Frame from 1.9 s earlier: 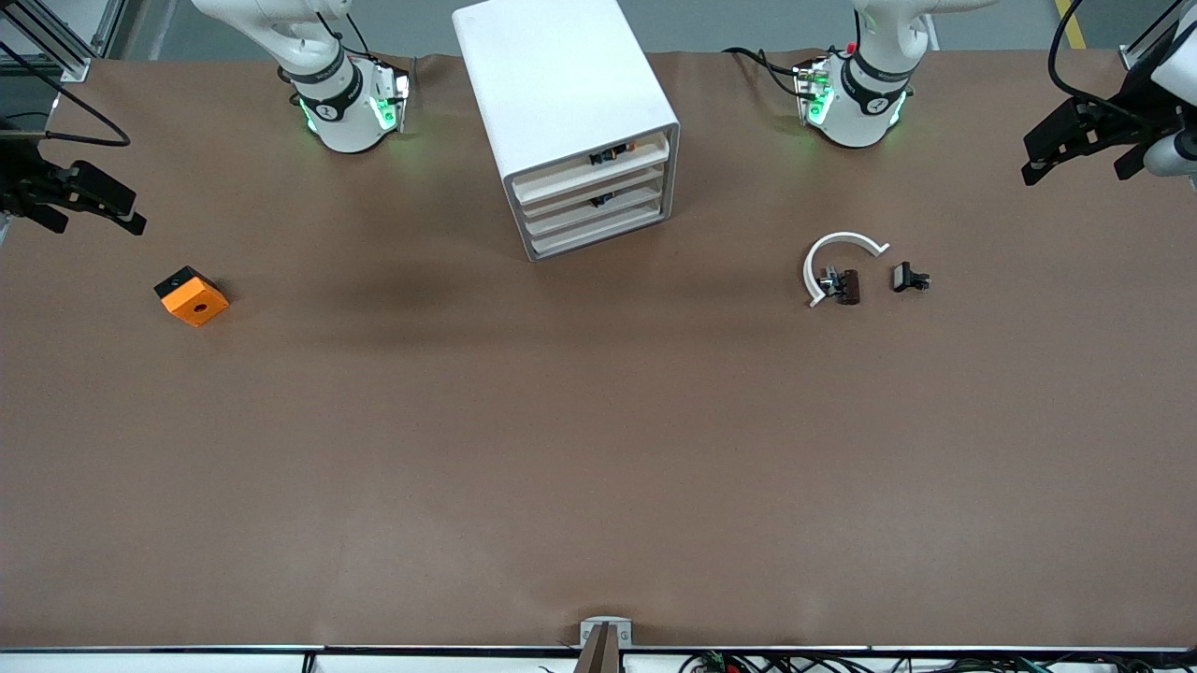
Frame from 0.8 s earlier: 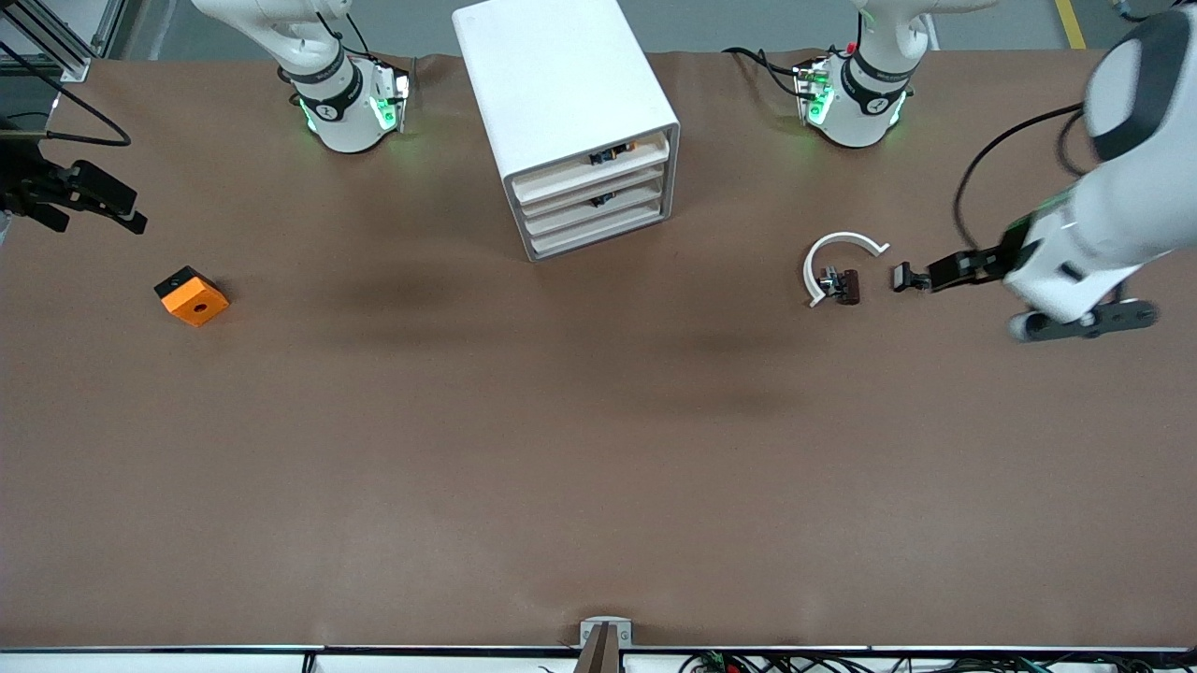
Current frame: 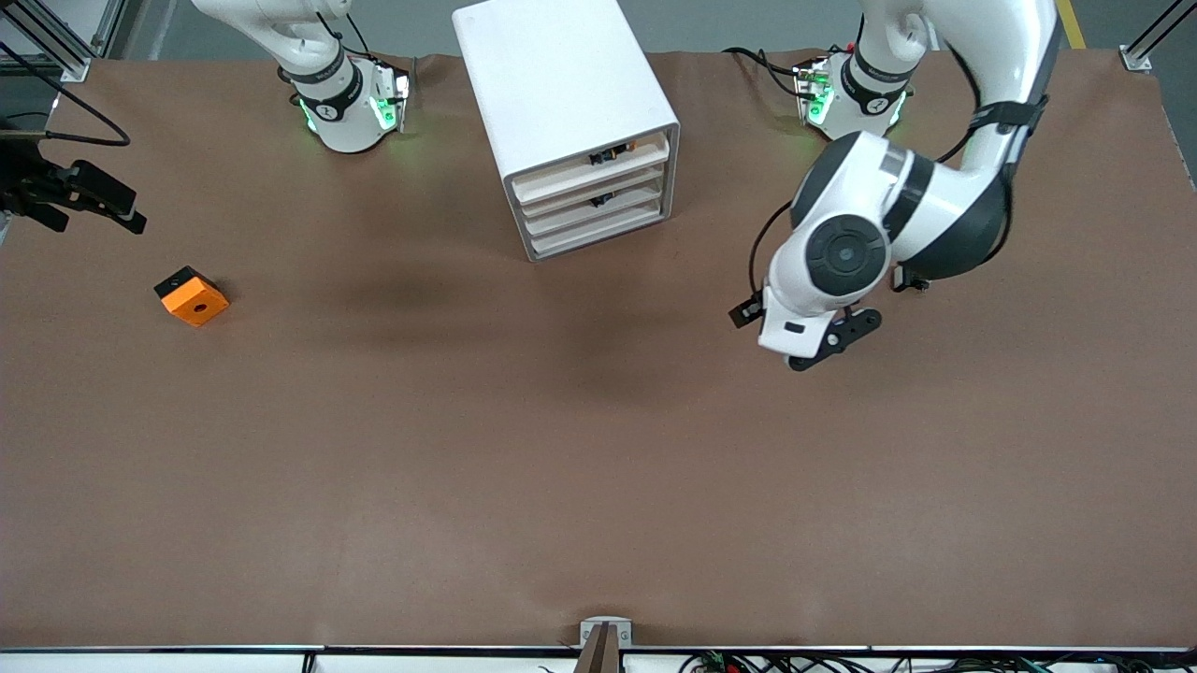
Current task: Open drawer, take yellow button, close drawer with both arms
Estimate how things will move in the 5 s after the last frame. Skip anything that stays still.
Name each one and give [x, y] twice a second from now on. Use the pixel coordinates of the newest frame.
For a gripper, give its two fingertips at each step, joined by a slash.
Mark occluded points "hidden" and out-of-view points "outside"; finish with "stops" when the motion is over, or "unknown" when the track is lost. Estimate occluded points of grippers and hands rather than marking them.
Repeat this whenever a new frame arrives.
white drawer: [570, 105] [570, 105] [570, 105] [570, 105] [570, 105] [570, 105] [570, 105] [570, 105] [571, 107] [575, 117] [585, 144]
yellow button with black body: [612, 151] [612, 151] [612, 151] [612, 151] [612, 151] [612, 151] [612, 151] [612, 151] [612, 152] [617, 158] [629, 181]
robot's left gripper: [747, 311]/[798, 280] [712, 304]/[735, 253] [677, 260]/[677, 208] [658, 257]/[654, 208] [630, 249]/[626, 202] [609, 221]/[605, 187] [599, 204]/[595, 177] [592, 188]/[589, 168] [589, 178]/[588, 172] [595, 190]/[594, 184] [606, 216]/[604, 210]
robot's right gripper: [69, 225]/[141, 227] [70, 223]/[141, 225] [69, 222]/[140, 224] [70, 225]/[141, 228] [96, 251]/[163, 254] [109, 288]/[173, 292] [104, 288]/[169, 293] [110, 282]/[173, 294] [113, 282]/[175, 296] [175, 275]/[234, 299] [315, 234]/[368, 271]

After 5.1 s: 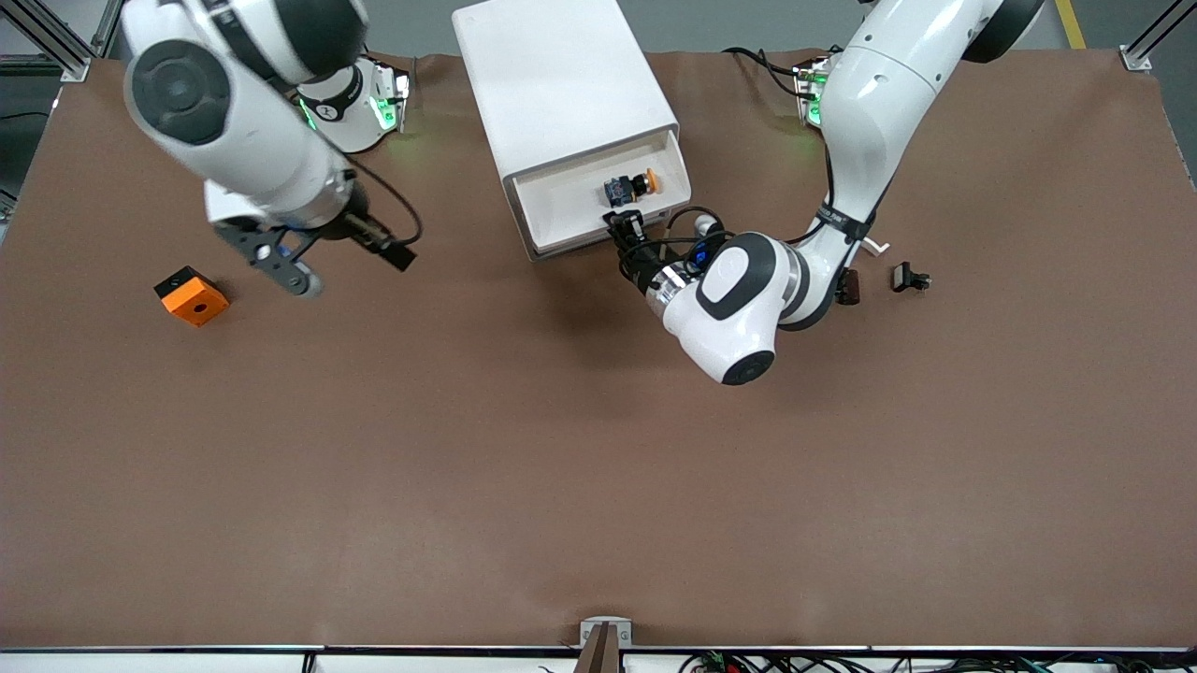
white drawer: [587, 151] [592, 168] stops
yellow button with black body: [632, 187] [634, 205] stops
robot's left gripper: [607, 222]/[606, 216] [610, 240]/[609, 234] [615, 264]/[611, 246] [639, 305]/[631, 256] [680, 336]/[676, 284] [716, 353]/[714, 297] [714, 350]/[731, 294] [712, 341]/[752, 295] [696, 335]/[743, 301] [689, 331]/[736, 302] [672, 312]/[724, 294]
robot's right gripper: [354, 219]/[405, 258] [464, 188]/[503, 236] [531, 175]/[564, 225] [562, 173]/[589, 224] [598, 178]/[621, 228] [614, 184]/[634, 234] [616, 190]/[636, 239] [618, 194]/[637, 240] [621, 207]/[632, 234] stops

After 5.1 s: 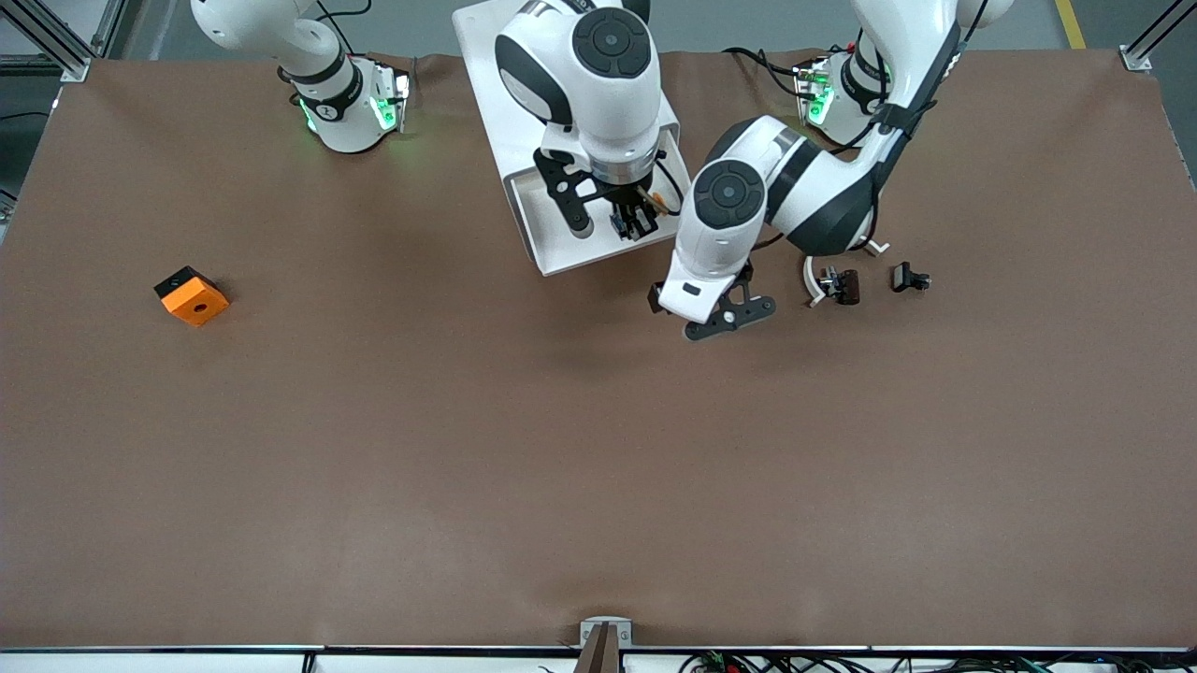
white drawer: [595, 176] [595, 176] [593, 172] [584, 145] [574, 115] [573, 111] stops
yellow button with black body: [640, 209] [560, 235] [419, 276] [263, 331] [176, 379] [186, 389] [196, 398] [202, 404] stops
robot's left gripper: [670, 309]/[721, 291] [661, 288]/[712, 271] [636, 266]/[687, 255] [602, 235]/[653, 229] [585, 203]/[635, 197] [576, 190]/[624, 175] [589, 224]/[635, 201] [697, 311]/[740, 276] [808, 339]/[846, 294] [912, 329]/[971, 294] [997, 290]/[1074, 272]
robot's right gripper: [621, 213]/[633, 234] [554, 232]/[574, 249] [401, 289]/[427, 301] [225, 348]/[254, 353] [151, 405]/[178, 406] [152, 420]/[176, 422] [177, 424]/[199, 425] [187, 418]/[209, 418] [183, 410]/[205, 411] [189, 411]/[211, 413] [178, 411]/[221, 414]

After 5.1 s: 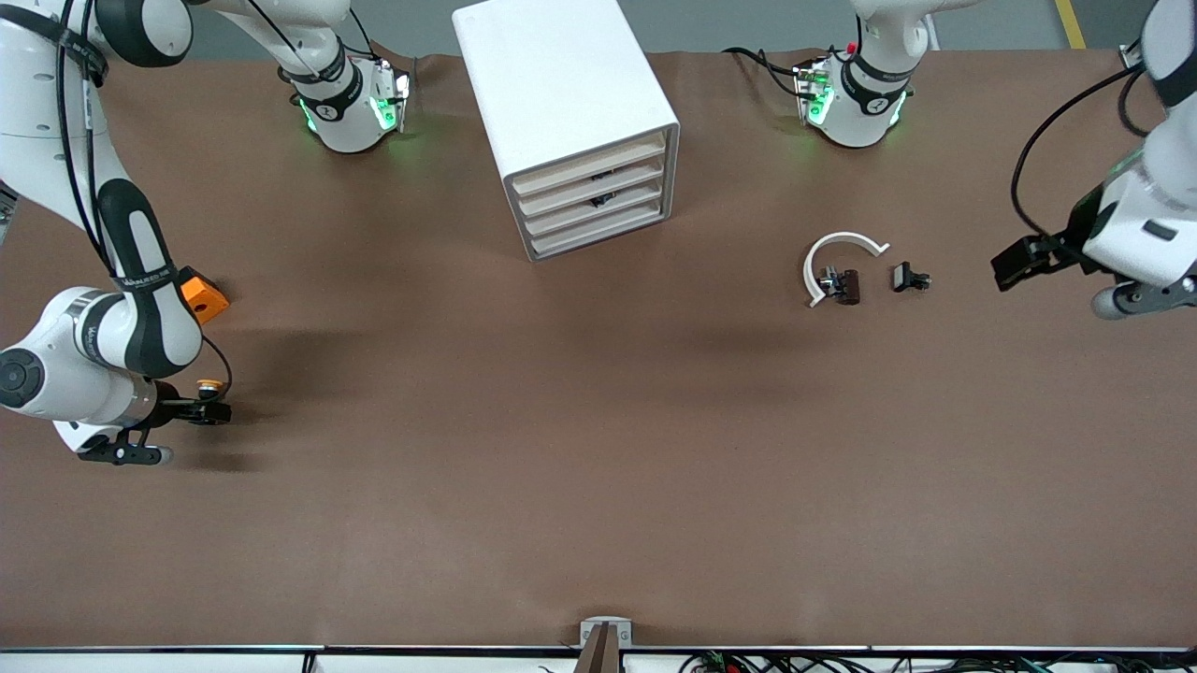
robot's left gripper: [1002, 283]/[1079, 267] [991, 218]/[1069, 212] [999, 197]/[1078, 192] [1011, 186]/[1090, 180] [1010, 173]/[1090, 167] [1005, 160]/[1086, 155] [1000, 168]/[1079, 163] [997, 171]/[1076, 167] [998, 174]/[1076, 169] [1007, 181]/[1087, 176] [1005, 188]/[1084, 183]
robot's right gripper: [175, 412]/[222, 415] [165, 414]/[216, 419] [166, 405]/[222, 410] [128, 367]/[196, 368] [101, 333]/[176, 332] [75, 328]/[154, 328] [67, 296]/[144, 298] [55, 250]/[133, 253] [73, 227]/[148, 230] [57, 210]/[134, 213] [44, 204]/[116, 209]

